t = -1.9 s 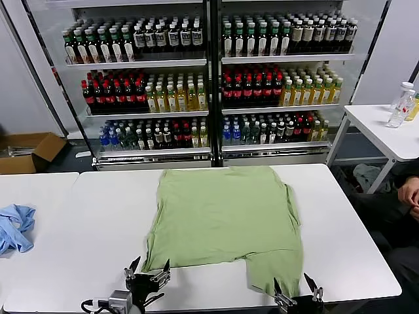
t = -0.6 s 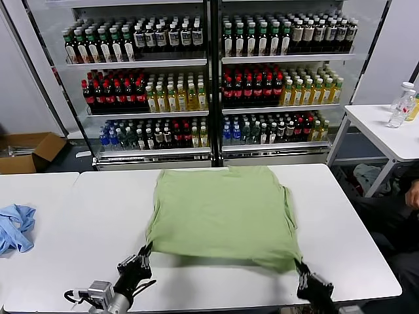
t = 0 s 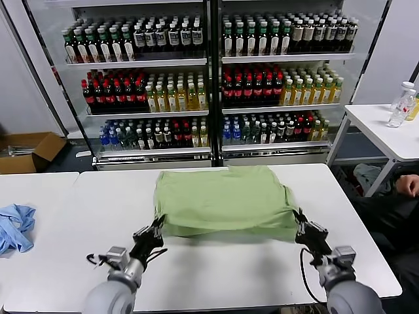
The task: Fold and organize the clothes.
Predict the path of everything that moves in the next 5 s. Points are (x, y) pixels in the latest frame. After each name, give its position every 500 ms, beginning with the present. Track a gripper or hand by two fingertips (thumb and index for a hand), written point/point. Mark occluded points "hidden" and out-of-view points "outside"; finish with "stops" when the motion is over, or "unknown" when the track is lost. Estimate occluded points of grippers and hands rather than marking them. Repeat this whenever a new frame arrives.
green polo shirt: (224, 202) (223, 201) (224, 202) (224, 202) (222, 204) (223, 224) (225, 241) (225, 241) (225, 241) (224, 241) (220, 239)
human hand: (412, 189)/(414, 196) (414, 227)/(407, 237) (414, 228)/(408, 238) (413, 228)/(407, 239) (414, 229)/(407, 238) (414, 230)/(407, 239) (415, 234)/(409, 241) (413, 231)/(411, 235) (401, 186)/(398, 183) (404, 188)/(401, 186) (410, 187)/(408, 188)
robot's left gripper: (165, 212)/(166, 213) (162, 207)/(166, 207) (148, 217)/(167, 218) (156, 222)/(166, 223) (158, 227)/(160, 227) (150, 251)/(152, 251) (126, 253)/(140, 253) (121, 224)/(148, 224) (131, 209)/(154, 209) (144, 206)/(162, 207) (149, 207)/(155, 208)
robot's right gripper: (288, 204)/(286, 205) (284, 205)/(274, 207) (306, 218)/(283, 222) (292, 226)/(281, 229) (289, 232)/(287, 233) (297, 260)/(295, 261) (314, 239)/(296, 244) (297, 199)/(272, 204) (278, 186)/(256, 189) (265, 190)/(248, 192) (256, 194)/(251, 195)

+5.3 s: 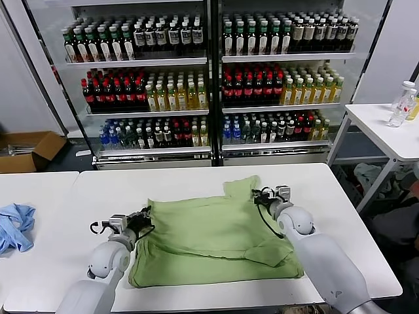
green polo shirt: (218, 239) (220, 235) (220, 245) (221, 251) (221, 251) (208, 249) (176, 246) (145, 243) (139, 243) (146, 244) (146, 244)
gray handheld controller: (418, 170) hidden hidden hidden hidden hidden hidden hidden hidden hidden (399, 221)
human hand: (414, 186)/(412, 190) (416, 233)/(413, 240) outside outside (412, 222)/(405, 229) (411, 221)/(405, 229) (411, 222)/(405, 229) (411, 222)/(405, 230) (411, 222)/(405, 229) (409, 221)/(400, 230) (404, 218)/(388, 231)
robot's left gripper: (150, 205)/(151, 205) (147, 202)/(148, 202) (152, 219)/(153, 219) (149, 228)/(153, 229) (138, 237)/(157, 238) (142, 249)/(154, 248) (93, 237)/(95, 237) (66, 208)/(68, 207) (152, 208)/(154, 207) (163, 216)/(177, 215) (113, 230)/(137, 224)
robot's right gripper: (256, 188)/(255, 188) (268, 179)/(267, 179) (281, 211)/(280, 211) (290, 236)/(281, 237) (303, 243)/(278, 246) (305, 240)/(278, 243) (302, 236)/(275, 240) (301, 235)/(275, 240) (306, 234)/(279, 238) stops

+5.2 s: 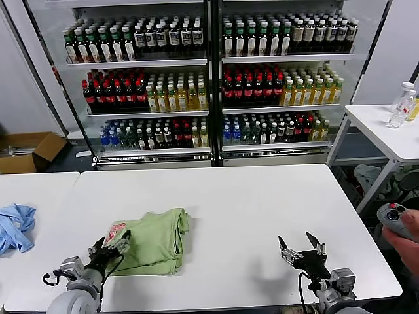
green polo shirt: (147, 244) (147, 244) (133, 240) (115, 234) (103, 228) (152, 227) (181, 227) (181, 227) (181, 226) (213, 221) (232, 218)
gray handheld controller: (399, 221) (401, 224) (402, 208) (403, 191) hidden hidden hidden hidden hidden hidden hidden
human hand: (402, 217)/(384, 232) (406, 213)/(385, 232) (410, 210)/(383, 219) (413, 212)/(389, 213) (412, 222)/(407, 230) (414, 224)/(409, 231) (412, 220)/(406, 226) (414, 223)/(409, 229) (415, 225)/(411, 233) stops
robot's left gripper: (106, 236)/(130, 229) (114, 240)/(127, 234) (117, 233)/(118, 232) (62, 210)/(63, 208) (113, 204)/(115, 204) (196, 202)/(198, 202) (199, 202)/(215, 202) (133, 217)/(159, 213) (117, 226)/(145, 221) (116, 227)/(143, 223) (121, 225)/(149, 222)
robot's right gripper: (305, 235)/(278, 238) (308, 235)/(281, 238) (309, 234)/(282, 237) (307, 233)/(280, 235) (309, 230)/(281, 232) (314, 222)/(285, 225) (284, 215)/(258, 219) (231, 213)/(208, 215) (217, 217)/(206, 218) (237, 209)/(235, 209) (280, 197)/(269, 199)

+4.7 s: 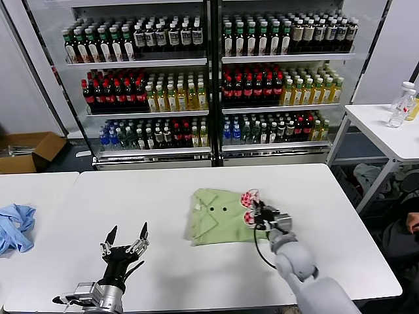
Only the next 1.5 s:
robot's left gripper: (118, 226)/(146, 222) (124, 224)/(153, 223) (129, 225)/(158, 225) (127, 226)/(158, 227)
robot's right gripper: (255, 202)/(253, 203) (295, 199)/(276, 202) (315, 213)/(285, 216) (320, 216)/(289, 219)

